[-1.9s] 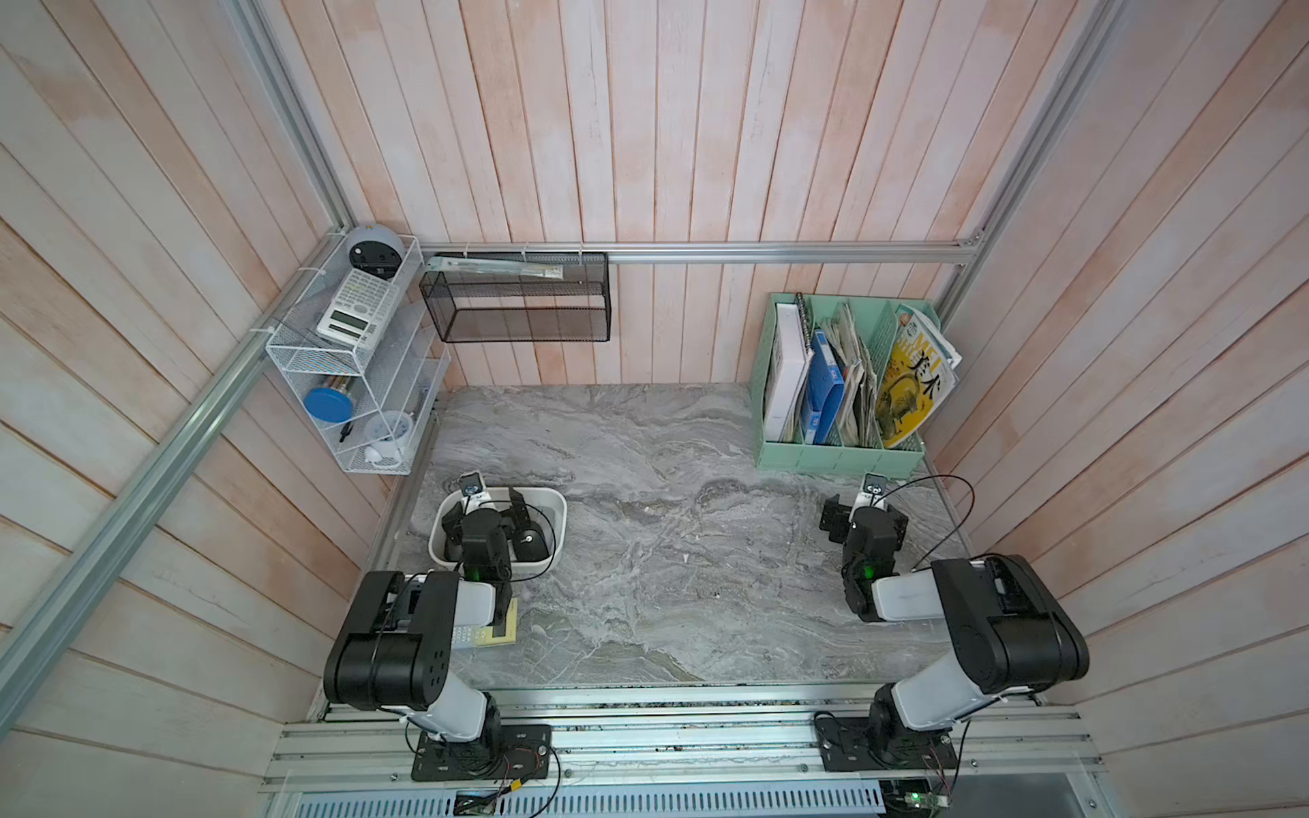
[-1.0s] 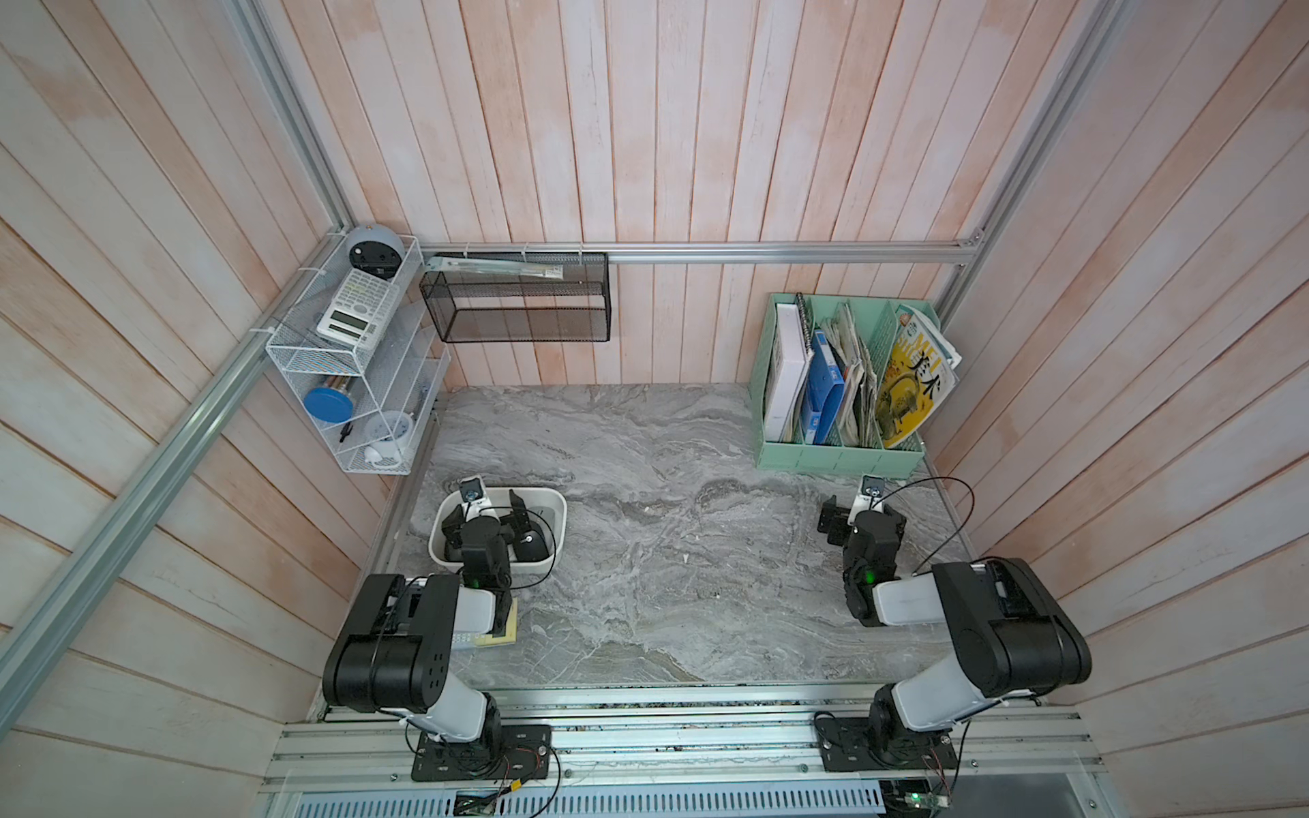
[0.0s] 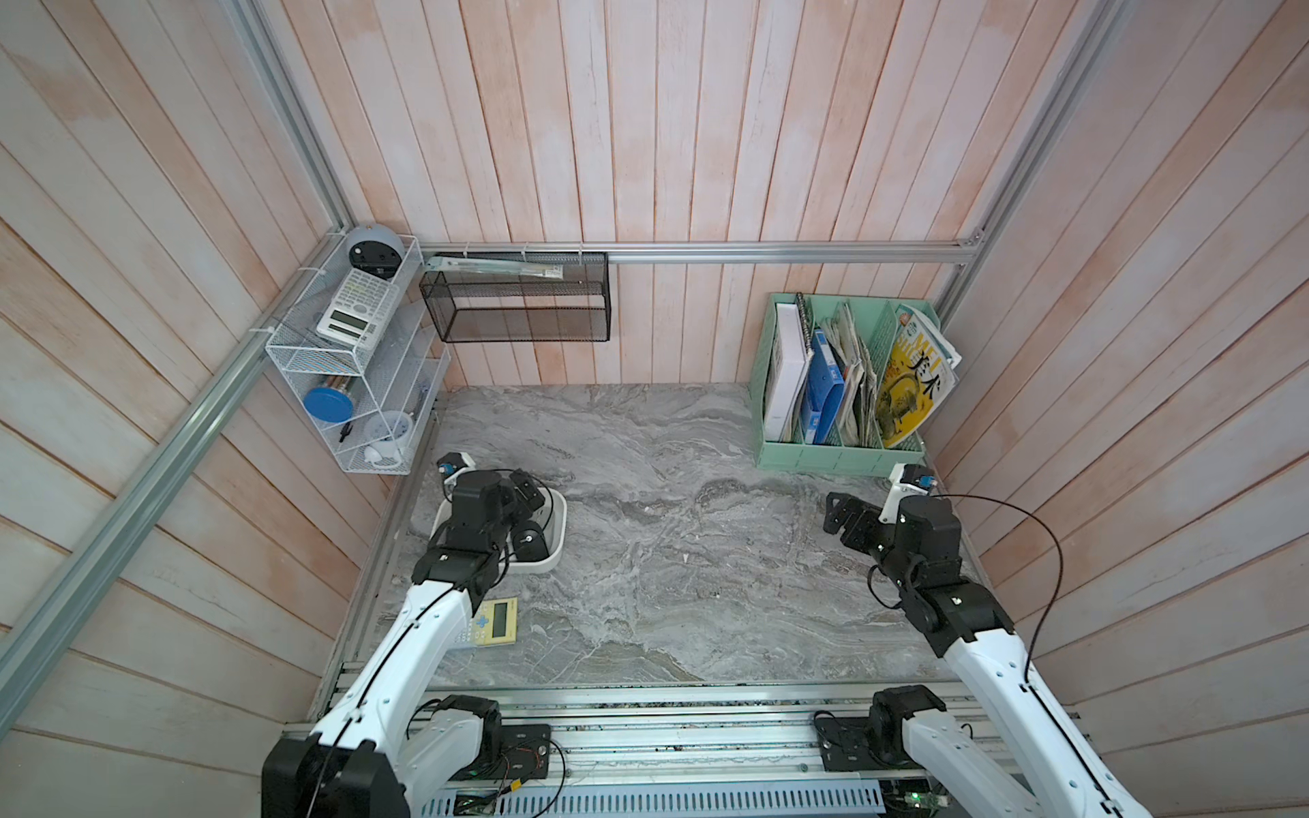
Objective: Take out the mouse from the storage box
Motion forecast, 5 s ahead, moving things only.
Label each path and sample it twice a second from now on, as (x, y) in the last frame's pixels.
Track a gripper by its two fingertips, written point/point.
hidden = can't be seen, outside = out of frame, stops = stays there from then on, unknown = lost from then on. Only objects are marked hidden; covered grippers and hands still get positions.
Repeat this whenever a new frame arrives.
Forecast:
white storage box: (497, 532) (497, 532) (498, 532) (534, 538) (592, 550) (616, 554) (616, 554) (620, 554) (654, 556) (688, 549) (701, 539)
dark charcoal mouse: (530, 542) (530, 542) (531, 542) hidden hidden (644, 581) (644, 581) (646, 581) (683, 579) (720, 564) (737, 552)
white mouse: hidden hidden hidden hidden (618, 548) hidden (618, 548) (620, 548) (654, 550) (687, 543) (701, 534)
light grey mouse: hidden hidden hidden hidden hidden (657, 566) (657, 566) (659, 566) (693, 562) hidden hidden
black mouse: hidden (462, 538) (463, 538) (499, 543) (556, 551) hidden (579, 554) (581, 556) (616, 558) (649, 555) (663, 547)
robot's left gripper: (486, 506)/(529, 476) (531, 524)/(580, 506) (553, 525)/(602, 513) (599, 537)/(648, 534) (660, 562)/(710, 569) (587, 528)/(639, 519) (522, 566)/(563, 537) (555, 554)/(593, 530) (589, 559)/(629, 544) (630, 569)/(674, 559) (642, 550)/(686, 538)
robot's right gripper: (829, 495)/(877, 514) (773, 547)/(822, 554) (748, 564)/(797, 564) (764, 551)/(815, 554) (789, 553)/(843, 562) (781, 556)/(834, 565) (704, 571)/(751, 572) (656, 576)/(698, 579) (674, 564)/(716, 571) (713, 541)/(753, 555) (720, 526)/(761, 541)

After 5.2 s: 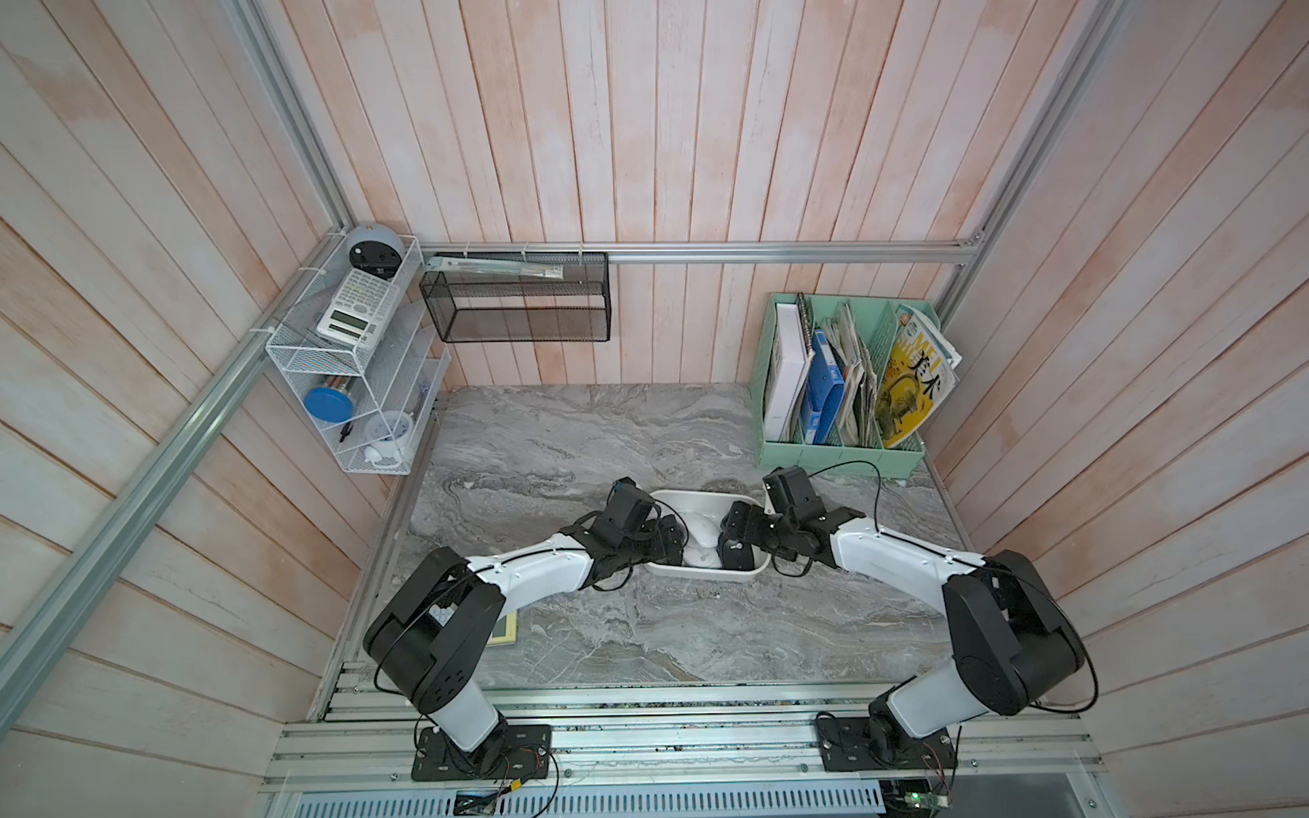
dark charcoal mouse: (738, 548) (738, 548) (738, 548) (738, 548) (738, 548) (738, 548) (737, 549) (728, 553) (706, 581) (682, 614) (667, 634)
robot's left gripper: (640, 547)/(683, 535) (582, 539)/(630, 529) (546, 557)/(597, 551) (544, 554)/(595, 548) (545, 555)/(595, 549) (544, 556)/(595, 550) (544, 556)/(595, 550) (537, 552)/(589, 544) (519, 549)/(572, 538) (500, 553)/(554, 538) (497, 554)/(551, 538)
robot's right gripper: (721, 525)/(762, 540) (731, 534)/(778, 543) (720, 544)/(764, 540) (718, 552)/(757, 542) (720, 555)/(760, 544) (719, 558)/(751, 550) (720, 555)/(751, 547) (711, 549)/(744, 538) (685, 610)/(717, 593) (654, 641)/(684, 622) (648, 644)/(683, 621)

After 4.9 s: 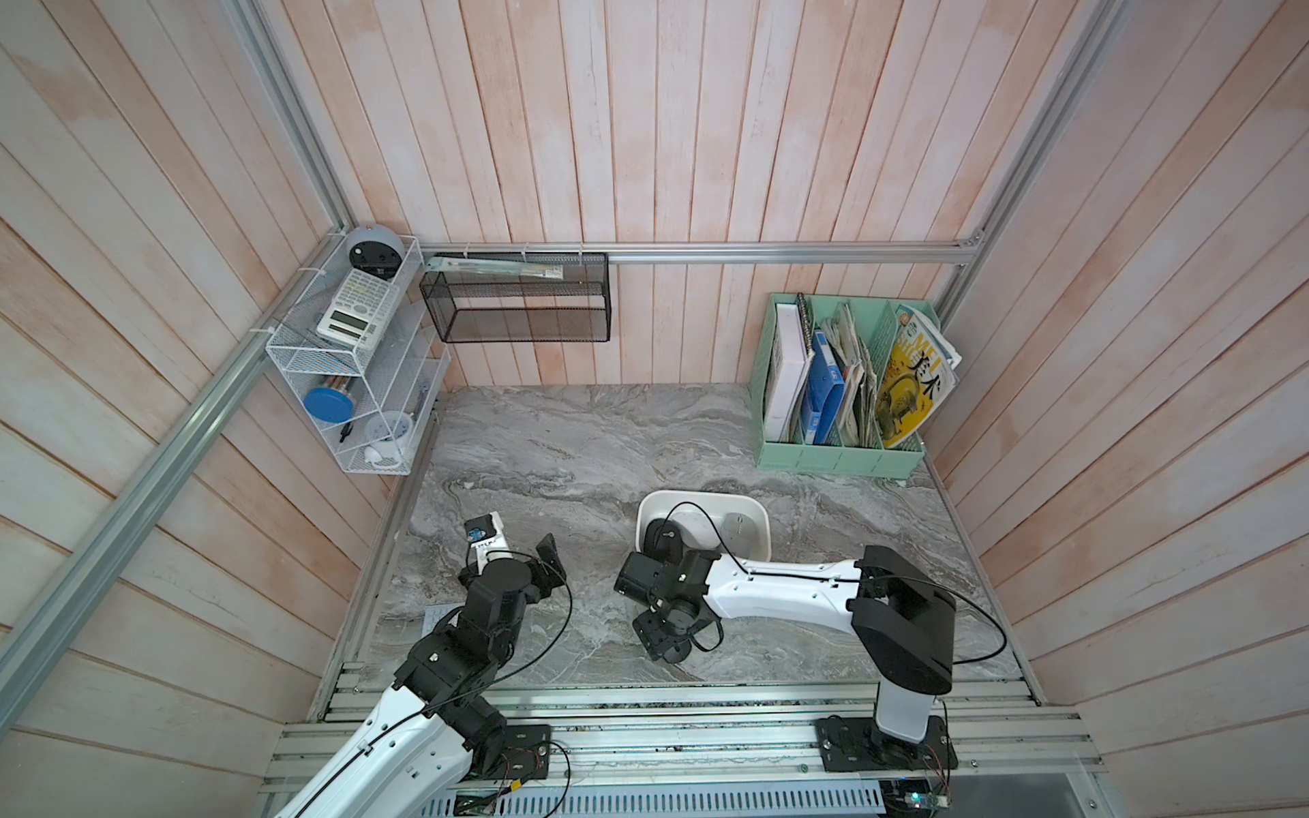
black mouse: hidden hidden hidden hidden hidden hidden hidden (689, 536) (636, 530) (608, 543) (597, 548)
robot's left gripper: (497, 554)/(551, 538) (518, 558)/(571, 546) (617, 545)/(669, 553) (643, 540)/(687, 549) (650, 539)/(690, 549) (646, 541)/(684, 548) (654, 541)/(684, 547) (660, 529)/(692, 533) (616, 519)/(649, 519) (590, 534)/(621, 530) (590, 542)/(625, 539)
robot's right gripper: (649, 644)/(682, 622) (676, 592)/(718, 570) (773, 560)/(821, 557) (785, 571)/(833, 571) stops

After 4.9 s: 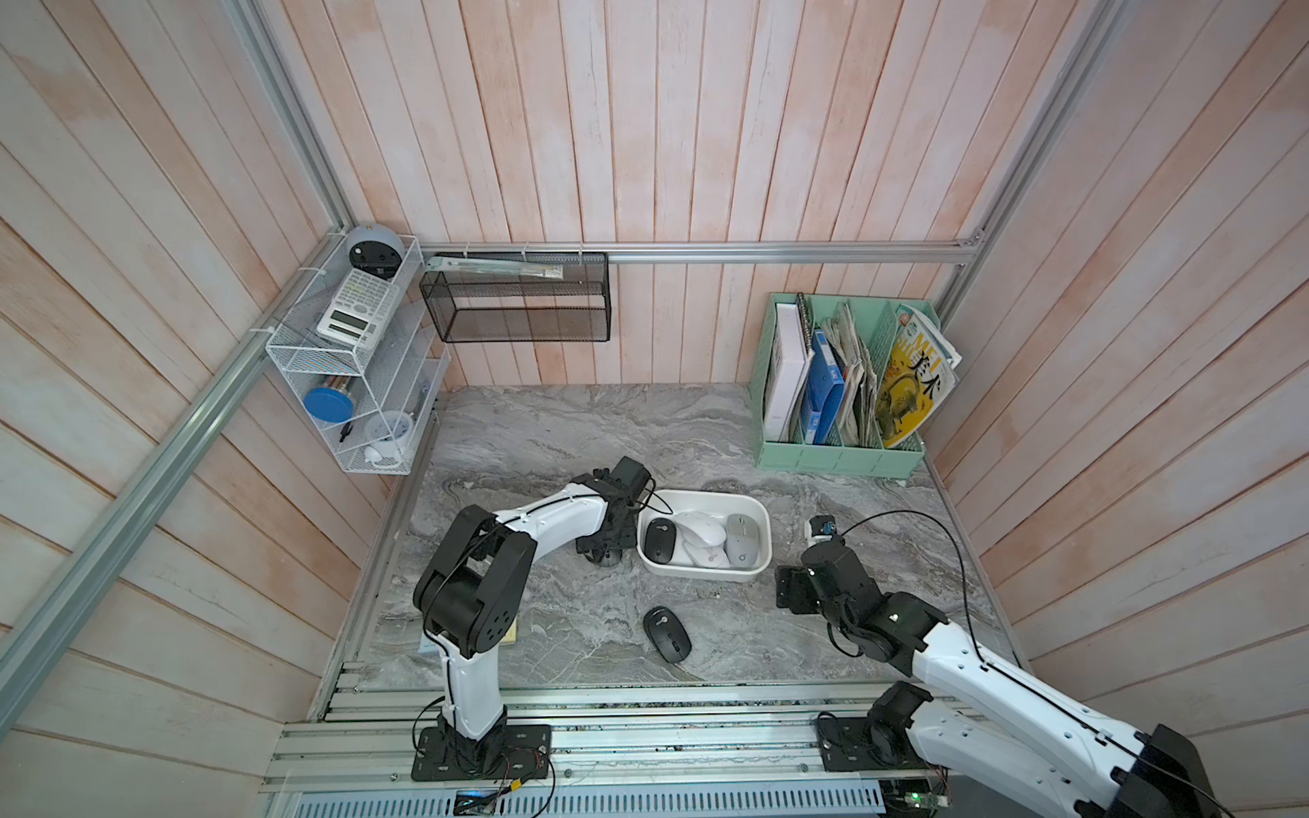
white mouse: (701, 530) (705, 528) (706, 528) (706, 528) (706, 528) (706, 528) (706, 528) (657, 585) (622, 607) (612, 608) (612, 607)
robot's left gripper: (591, 542)/(623, 539) (564, 545)/(607, 538) (522, 558)/(574, 544) (504, 552)/(557, 536) (504, 554)/(557, 537) (504, 555)/(557, 538) (498, 553)/(552, 536) (462, 560)/(516, 534) (448, 569)/(501, 539) stops
robot's right gripper: (776, 573)/(822, 572) (762, 546)/(810, 543) (717, 528)/(760, 517) (684, 533)/(719, 517) (685, 542)/(719, 524) (683, 541)/(714, 526) (683, 536)/(716, 517) (637, 590)/(667, 561) (608, 620)/(638, 592) (597, 623)/(627, 594) (596, 616)/(636, 581)

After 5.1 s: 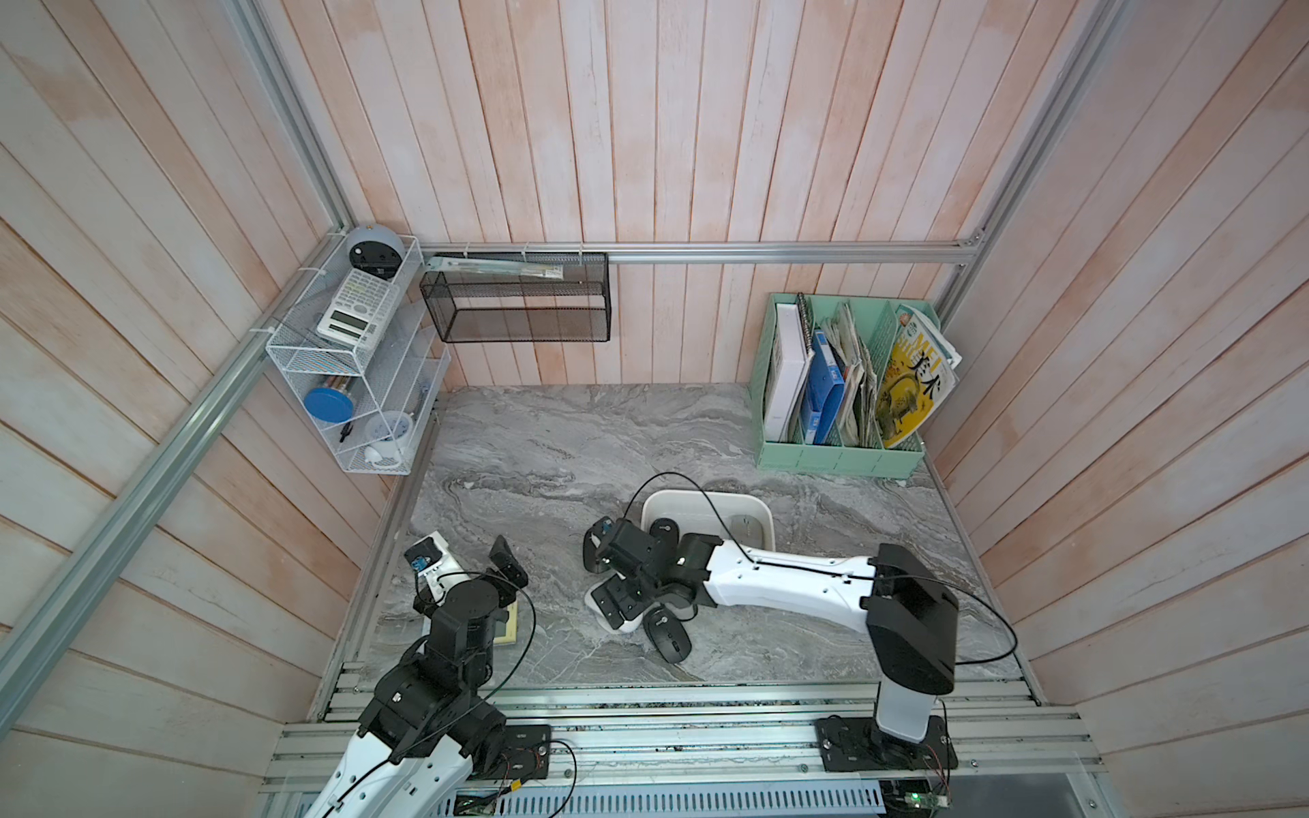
robot's left gripper: (449, 569)/(502, 539) (539, 540)/(590, 525) (675, 535)/(726, 540) (711, 540)/(753, 547) (726, 538)/(764, 547) (715, 535)/(749, 544) (717, 529)/(760, 540) (723, 531)/(754, 540) (717, 524)/(749, 533) (703, 543)/(739, 553) (697, 603)/(734, 615)
robot's right gripper: (599, 605)/(641, 571) (730, 530)/(784, 519) (814, 557)/(870, 566) stops

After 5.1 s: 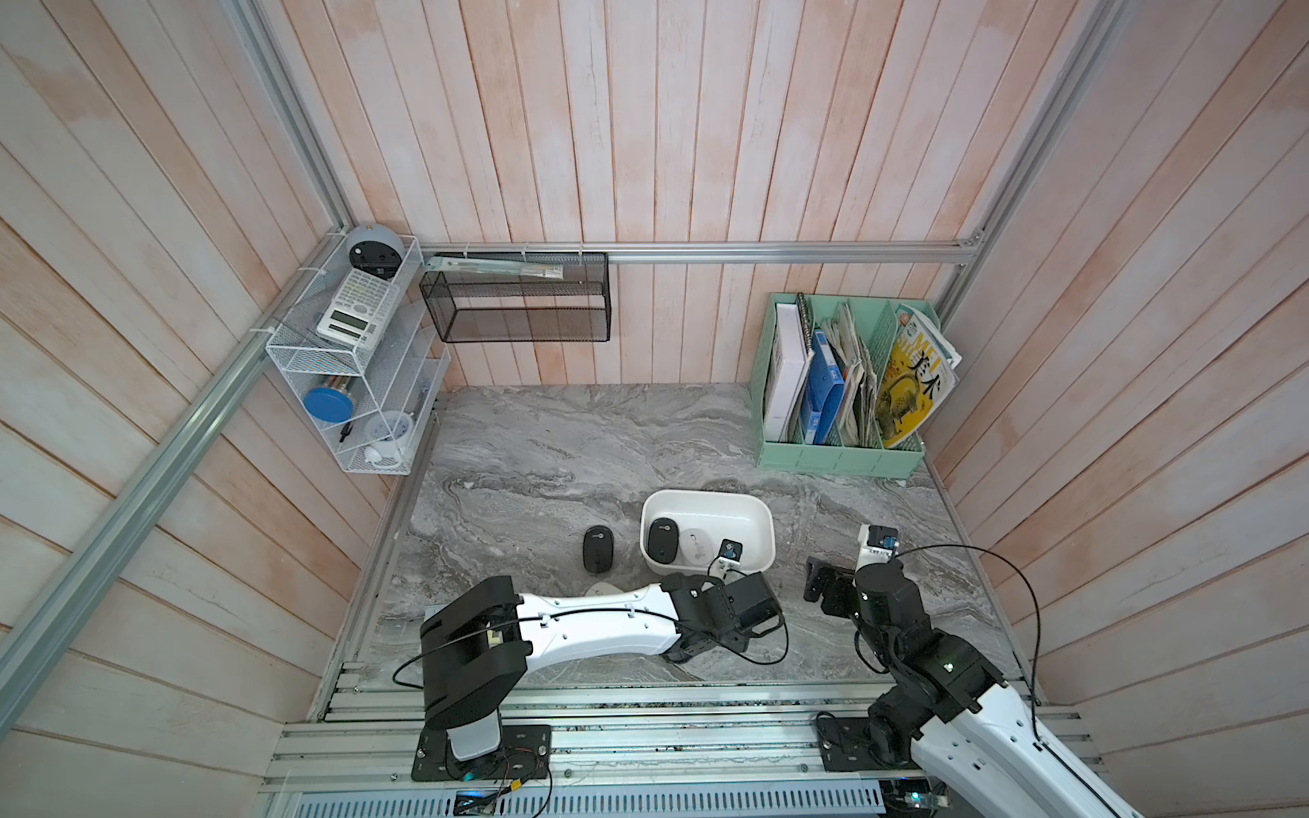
robot's left gripper: (705, 608)/(741, 620) (709, 623)/(744, 635) (710, 621)/(748, 634) (705, 601)/(751, 616) (553, 549)/(606, 539) (515, 564)/(570, 554) stops
robot's right gripper: (809, 560)/(861, 570) (809, 560)/(861, 570) (809, 560)/(861, 570) (809, 560)/(861, 570) (769, 541)/(820, 545) (682, 528)/(731, 522) (651, 537)/(693, 531) (658, 539)/(695, 534) (675, 539)/(715, 533) (656, 535)/(697, 524) (656, 543)/(696, 528)

